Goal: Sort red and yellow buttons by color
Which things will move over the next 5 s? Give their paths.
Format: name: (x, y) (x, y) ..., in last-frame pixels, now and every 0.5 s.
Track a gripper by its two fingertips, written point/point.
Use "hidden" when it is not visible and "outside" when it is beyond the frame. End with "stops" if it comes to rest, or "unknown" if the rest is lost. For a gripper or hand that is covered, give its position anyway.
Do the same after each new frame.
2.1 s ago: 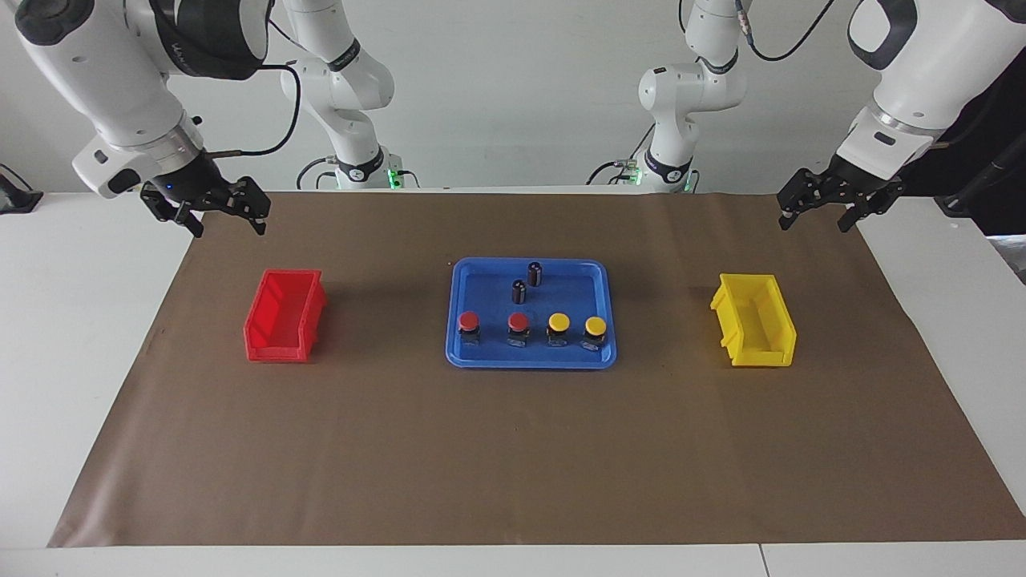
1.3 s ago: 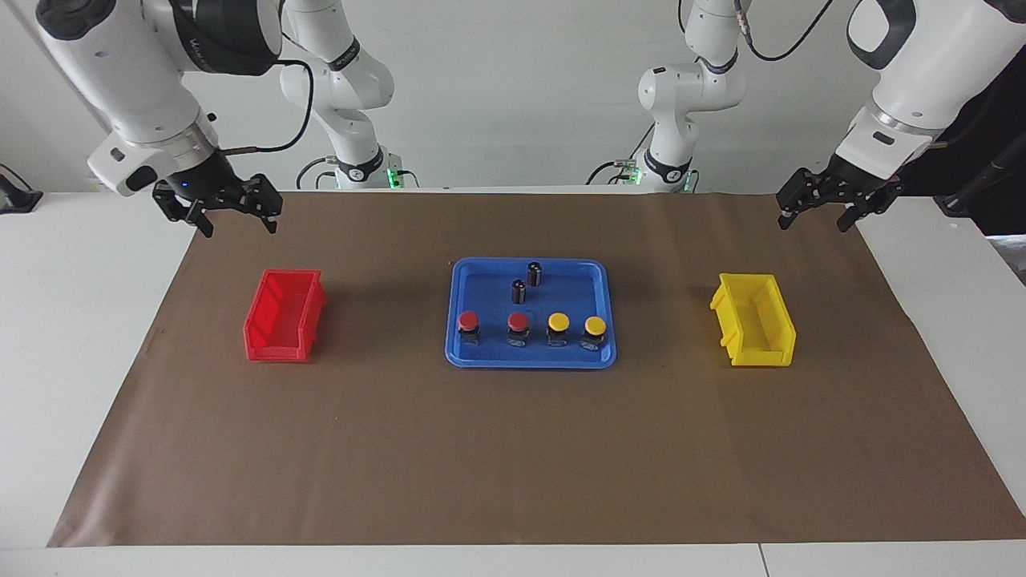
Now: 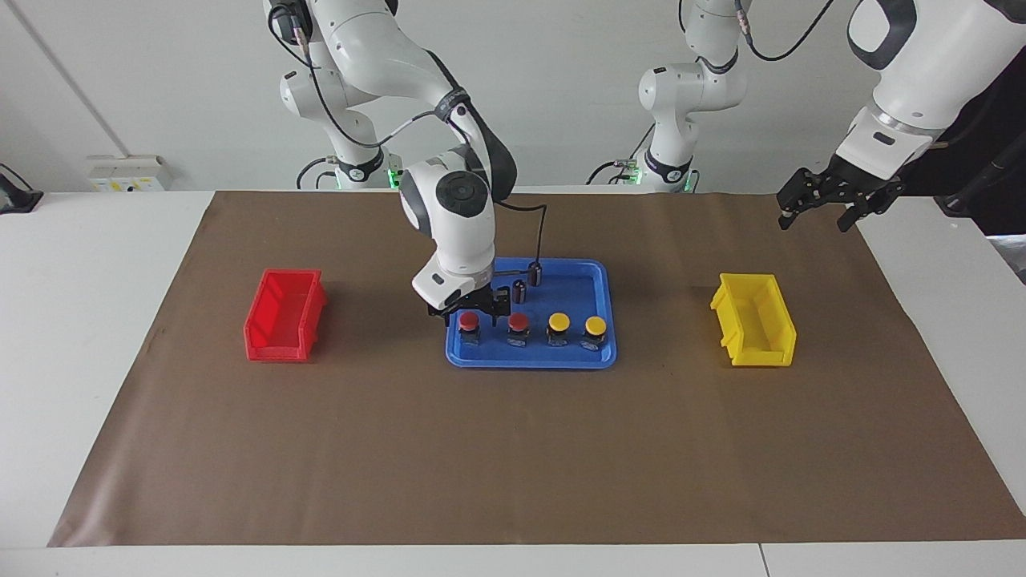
red push button: (468, 327) (468, 327) (394, 302) (311, 284) (279, 292) (285, 297) stops
yellow push button: (593, 333) (593, 333) (593, 333) (593, 333) (593, 333) (612, 321) (707, 298) (785, 289) (770, 297) (754, 305) (750, 306)
robot's left gripper: (786, 226)/(841, 228) (787, 227)/(842, 228) (736, 272)/(784, 269) (591, 314)/(625, 311) (580, 330)/(613, 325) (586, 328)/(604, 324) (731, 283)/(752, 279) (779, 287)/(799, 285) (749, 300)/(767, 297) (740, 305)/(763, 301) (751, 292)/(792, 286)
robot's right gripper: (450, 324)/(492, 324) (455, 325)/(484, 325) (428, 304)/(449, 304) (279, 275)/(301, 272) (259, 288)/(280, 285) (272, 295)/(292, 291) (265, 296)/(298, 289) (329, 276)/(372, 271) (494, 317)/(532, 316) (506, 328)/(541, 327) (507, 329)/(533, 328)

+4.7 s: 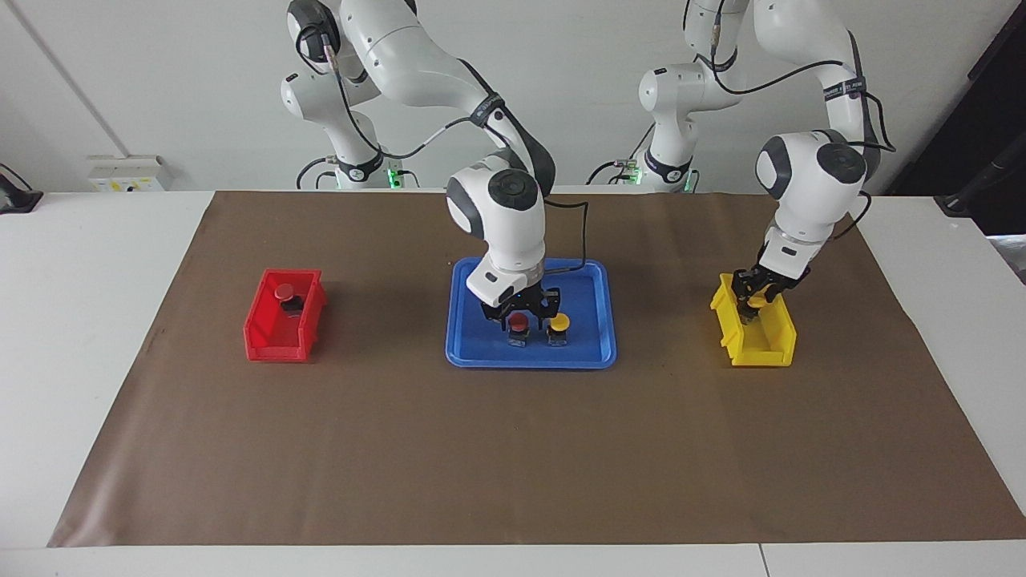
red push button: (518, 329) (509, 323) (362, 302) (282, 311) (277, 319) (280, 325) stops
yellow push button: (558, 329) (558, 329) (558, 329) (558, 329) (558, 329) (566, 329) (667, 328) (761, 329) (772, 329) (766, 332) (763, 335)
robot's left gripper: (743, 306)/(768, 301) (774, 256)/(825, 252) (763, 240)/(819, 240) (575, 317)/(621, 317) (543, 324)/(585, 323) (552, 326)/(571, 325) (672, 324)/(693, 321) (782, 321)/(804, 321) (766, 323)/(787, 324) (762, 328)/(782, 329) (754, 332)/(783, 333)
robot's right gripper: (505, 328)/(539, 327) (507, 328)/(526, 327) (351, 298)/(375, 297) (262, 314)/(284, 309) (265, 319)/(285, 315) (268, 325)/(288, 321) (251, 321)/(294, 313) (203, 270)/(259, 261) (179, 238)/(238, 234) (189, 237)/(249, 232) (193, 235)/(252, 230)

